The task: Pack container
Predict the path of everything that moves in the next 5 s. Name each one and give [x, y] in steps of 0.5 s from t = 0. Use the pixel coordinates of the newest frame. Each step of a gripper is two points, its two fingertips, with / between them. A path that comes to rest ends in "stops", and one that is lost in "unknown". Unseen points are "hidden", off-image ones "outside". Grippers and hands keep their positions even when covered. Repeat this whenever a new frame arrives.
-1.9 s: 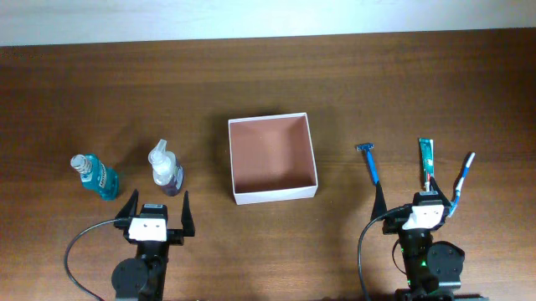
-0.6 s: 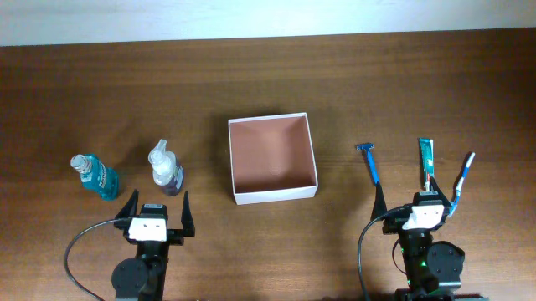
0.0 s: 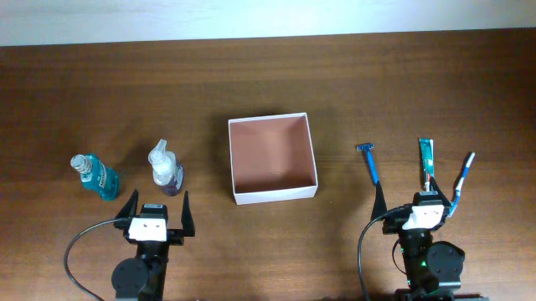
robot's left gripper: [139, 191]/[185, 193] [139, 191]/[185, 193] [139, 191]/[184, 193] [139, 191]/[184, 193] [139, 191]/[184, 193] [139, 192]/[184, 193] [124, 182]/[174, 182] [130, 167]/[178, 167] [140, 158]/[183, 158] [143, 159]/[169, 159] [153, 158]/[165, 158]
robot's right gripper: [379, 183]/[424, 180] [379, 183]/[424, 180] [379, 183]/[425, 180] [379, 183]/[425, 180] [379, 183]/[425, 180] [378, 183]/[422, 181] [382, 184]/[427, 183] [375, 186]/[418, 188] [372, 189]/[414, 191] stops

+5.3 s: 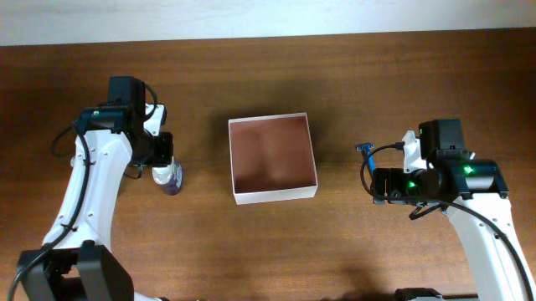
clear pump bottle with purple liquid: [167, 169] [181, 162] [243, 135] [283, 136] [289, 136] [295, 136] [299, 135] stops
robot's left gripper: [154, 158]/[166, 158] [161, 148]/[173, 148] [252, 106]/[255, 107] [285, 105]/[292, 106] [298, 109]/[305, 110] [286, 115]/[310, 122] [256, 106]/[298, 117] [65, 144]/[115, 123] [65, 177]/[108, 157] [72, 175]/[114, 160] [80, 175]/[119, 162]
robot's right gripper: [372, 189]/[414, 191] [372, 189]/[414, 192] [372, 191]/[415, 193] [394, 188]/[437, 199] stops

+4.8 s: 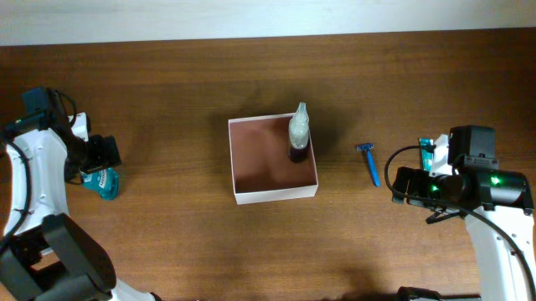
teal mouthwash bottle: [97, 176] [98, 176] [99, 176] [106, 176] [193, 125] [249, 136] [245, 136] stops
robot's left gripper: [78, 174]/[117, 161] [87, 173]/[115, 164] [94, 172]/[109, 167] [100, 172]/[115, 167] [184, 121]/[202, 123] [241, 128]/[257, 131] [235, 128]/[250, 131] [227, 128]/[258, 133] [207, 112]/[252, 119] [105, 163]/[156, 153] [125, 201]/[170, 189]
robot's right gripper: [394, 188]/[437, 199] [394, 188]/[437, 199] [394, 188]/[437, 199] [394, 188]/[437, 199] [394, 188]/[437, 199] [394, 189]/[437, 199] [394, 189]/[437, 199] [394, 189]/[437, 199] [394, 189]/[437, 199] [405, 200]/[453, 212] [398, 163]/[443, 172]

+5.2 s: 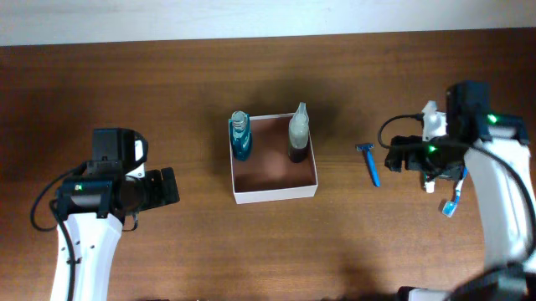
blue razor: [370, 163] [370, 163] [370, 163] [371, 164] [376, 165] [366, 144] [355, 124] hidden [272, 174] stops
robot's right gripper: [386, 163]/[426, 170] [364, 174]/[402, 173] [360, 162]/[397, 161] [359, 168]/[393, 167] [375, 172]/[383, 172] [379, 173]/[379, 173] [352, 138]/[352, 138] [279, 170]/[279, 170] [276, 186]/[282, 169] [381, 111]/[415, 104] [425, 149]/[457, 158]

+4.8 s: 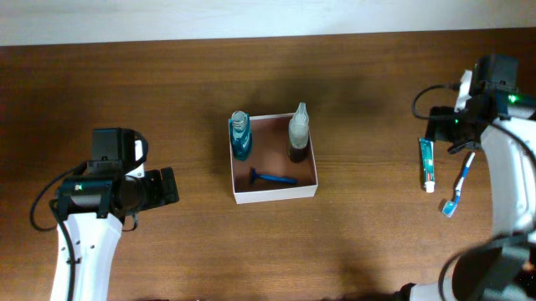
blue razor: [271, 177] [271, 177] [271, 177] [271, 177] [271, 177] [271, 177] [271, 177] hidden [272, 152] stops
teal toothpaste tube: [427, 165] [427, 165] [426, 165] [424, 165] [363, 143] [284, 155] [275, 171] hidden [270, 188] stops
robot's right gripper: [430, 133]/[466, 140] [413, 160]/[443, 168] [417, 167]/[429, 171] [422, 169]/[422, 169] [385, 126]/[385, 126] [287, 158]/[287, 158] [276, 178]/[277, 174] [278, 175]/[283, 160] [420, 101]/[458, 102] [454, 152]/[482, 166] [440, 173]/[466, 187]

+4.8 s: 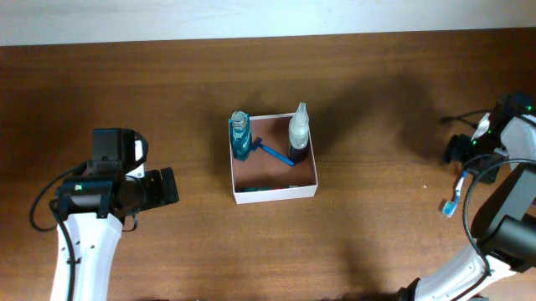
blue and white toothbrush: [459, 185] [459, 185] [459, 184] [458, 183] [432, 141] [328, 147] [275, 161] [273, 169] stops
robot's left gripper: [125, 200]/[170, 188] [125, 200]/[170, 188] [125, 200]/[170, 188] [125, 200]/[170, 188] [125, 200]/[170, 188] [125, 200]/[170, 188] [125, 200]/[170, 188] [125, 200]/[170, 188] [125, 200]/[170, 188] [143, 168]/[186, 165] [137, 172]/[182, 169]
robot's right gripper: [442, 164]/[469, 178] [441, 177]/[467, 193] [452, 183]/[461, 189] [456, 185]/[456, 186] [432, 140]/[432, 140] [312, 143]/[312, 143] [278, 168]/[278, 168] [277, 172]/[278, 164] [275, 158]/[278, 150] [372, 104]/[416, 99] [392, 122]/[437, 123]

